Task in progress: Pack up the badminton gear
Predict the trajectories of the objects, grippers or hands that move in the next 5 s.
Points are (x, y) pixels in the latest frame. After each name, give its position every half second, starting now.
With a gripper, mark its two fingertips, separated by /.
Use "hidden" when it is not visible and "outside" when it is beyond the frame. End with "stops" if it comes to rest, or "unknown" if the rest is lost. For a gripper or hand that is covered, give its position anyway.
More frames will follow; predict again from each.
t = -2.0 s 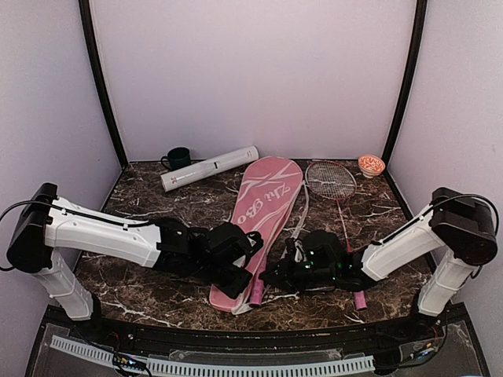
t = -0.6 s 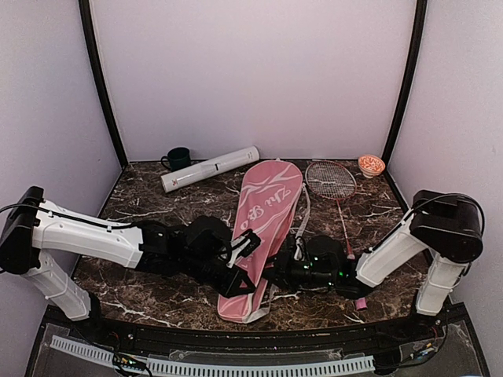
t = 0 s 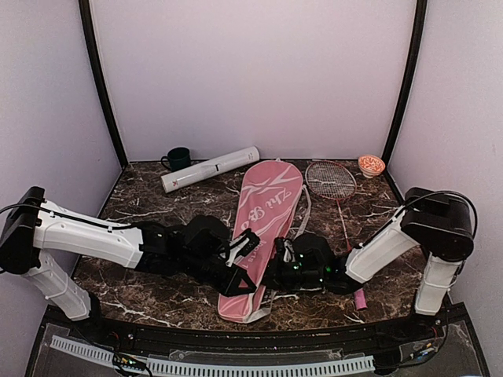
pink-handled racket: (340, 218) (340, 218) (340, 218) (340, 218) (341, 216) (342, 212) (335, 230) (345, 268) (343, 273) (324, 271) (303, 258)
left gripper: (255, 291)/(256, 288) (252, 292)/(253, 290) (248, 291)/(248, 288) (249, 291)/(249, 288) (249, 291)/(250, 288) (250, 290)/(251, 288) (251, 286)/(251, 284) (249, 275)/(250, 272) stops
right gripper: (256, 279)/(259, 269) (259, 280)/(262, 269) (307, 235)/(308, 232) (334, 231)/(336, 224) (343, 229)/(346, 223) (342, 227)/(343, 223) (338, 252)/(340, 248) (350, 287)/(351, 283) (349, 294)/(351, 290) (330, 291)/(331, 287) (306, 277)/(308, 273)

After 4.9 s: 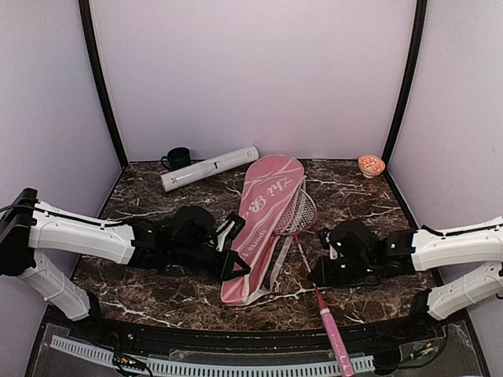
pink-handled racket: (305, 260) (293, 246) (285, 236) (276, 232) (271, 231) (272, 231) (272, 231) (272, 226) (268, 220) stops
left gripper: (251, 272)/(251, 269) (252, 276)/(253, 274) (251, 282)/(252, 280) (251, 287)/(252, 285) (251, 287)/(252, 285) (253, 290)/(254, 287) (254, 290)/(255, 287) (254, 290)/(255, 287) (255, 289)/(256, 287) stops
right gripper: (308, 279)/(310, 275) (294, 263)/(296, 259) (285, 251)/(287, 247) (274, 244)/(275, 240) (266, 235)/(266, 230) (283, 299)/(281, 292) (281, 335)/(280, 324) (275, 324)/(275, 318) (262, 311)/(264, 307) (255, 308)/(257, 305) (255, 306)/(257, 303)

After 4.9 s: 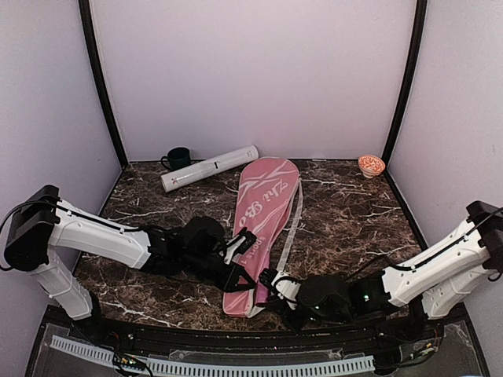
pink racket bag: (262, 222) (263, 222) (263, 222) (272, 225) (269, 225) (262, 225) (260, 227) (261, 233) (256, 234) (241, 222) (240, 221)
left gripper: (256, 287)/(257, 284) (257, 285)/(258, 283) (258, 285)/(259, 283) (259, 289)/(260, 287) (256, 291)/(256, 289) (252, 292)/(253, 289) (251, 296)/(252, 294) (253, 307)/(254, 305) (240, 310)/(241, 307) (207, 287)/(210, 283) (236, 243)/(238, 237)
right gripper: (255, 306)/(257, 303) (255, 306)/(256, 302) (251, 314)/(252, 310) (250, 310)/(252, 307) (258, 311)/(259, 308) (257, 309)/(259, 306) (246, 311)/(248, 308) (248, 310)/(249, 306) (269, 291)/(270, 288) (307, 235)/(308, 232) (284, 214)/(285, 210)

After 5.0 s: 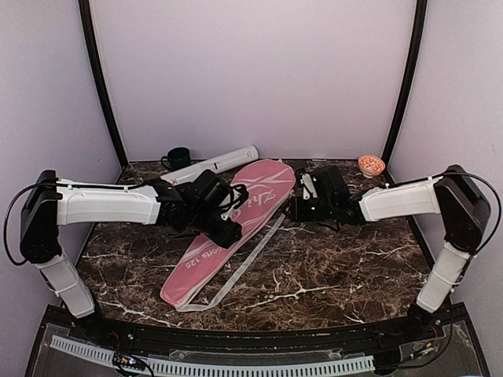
pink racket bag: (240, 221) (240, 221) (239, 223) (233, 234) (236, 248) (235, 253) (233, 258) (230, 258) stops
left gripper: (238, 240)/(240, 234) (250, 240)/(252, 235) (252, 242)/(254, 237) (242, 252)/(244, 248) (244, 266)/(246, 262) (240, 275)/(243, 271) (235, 280)/(239, 277) (234, 277)/(238, 273) (243, 282)/(247, 279) (238, 280)/(241, 277) (236, 279)/(239, 276)
right gripper: (282, 213)/(283, 209) (280, 214)/(281, 209) (287, 219)/(287, 214) (304, 227)/(304, 223) (311, 227)/(311, 221) (307, 230)/(308, 227) (298, 233)/(300, 229) (301, 223)/(302, 220) (299, 230)/(301, 227) (299, 235)/(299, 230) (297, 237)/(297, 229)

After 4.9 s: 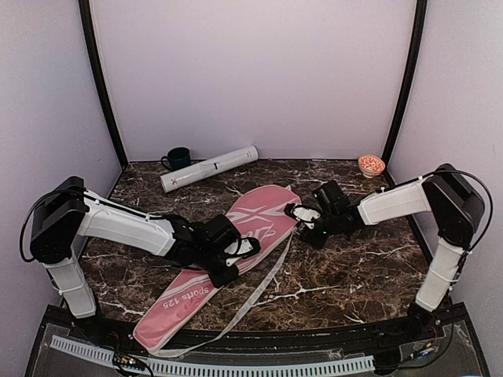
pink racket bag: (229, 257) (228, 257) (228, 257) (228, 257) (230, 256) (230, 256) (231, 255) (232, 255) (232, 255) (237, 254) (240, 251)
left gripper: (236, 279)/(239, 276) (235, 278)/(238, 275) (233, 276)/(237, 273) (234, 276)/(237, 273) (236, 276)/(239, 273) (237, 276)/(240, 273) (238, 276)/(241, 273) (239, 276)/(242, 273) (240, 275)/(243, 272) (245, 274)/(248, 270) (249, 270)/(252, 267)
right gripper: (298, 237)/(297, 229) (295, 234)/(294, 228) (293, 234)/(293, 227) (290, 235)/(290, 230) (288, 237)/(289, 232) (294, 237)/(294, 231) (296, 237)/(297, 231) (294, 238)/(295, 232) (294, 238)/(295, 232) (282, 248)/(283, 242) (275, 253)/(276, 248)

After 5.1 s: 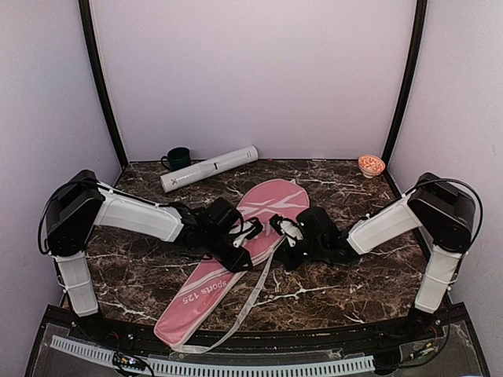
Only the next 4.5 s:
pink racket bag: (241, 251) (252, 242) (265, 241) (266, 240) (266, 240) (267, 238) (272, 234) (264, 245) (259, 247) (259, 245)
left gripper: (250, 269)/(253, 266) (227, 278)/(230, 274) (239, 278)/(241, 274) (252, 295)/(256, 291) (264, 310)/(268, 306) (251, 276)/(254, 273) (232, 279)/(234, 276) (237, 298)/(239, 295) (212, 273)/(214, 270) (205, 281)/(209, 277)
right gripper: (273, 254)/(275, 250) (285, 244)/(287, 238) (277, 258)/(278, 253) (273, 269)/(275, 264) (273, 270)/(274, 266) (273, 270)/(275, 267) (273, 270)/(275, 267) (273, 270)/(275, 267) (276, 265)/(278, 261) (277, 262)/(278, 258)

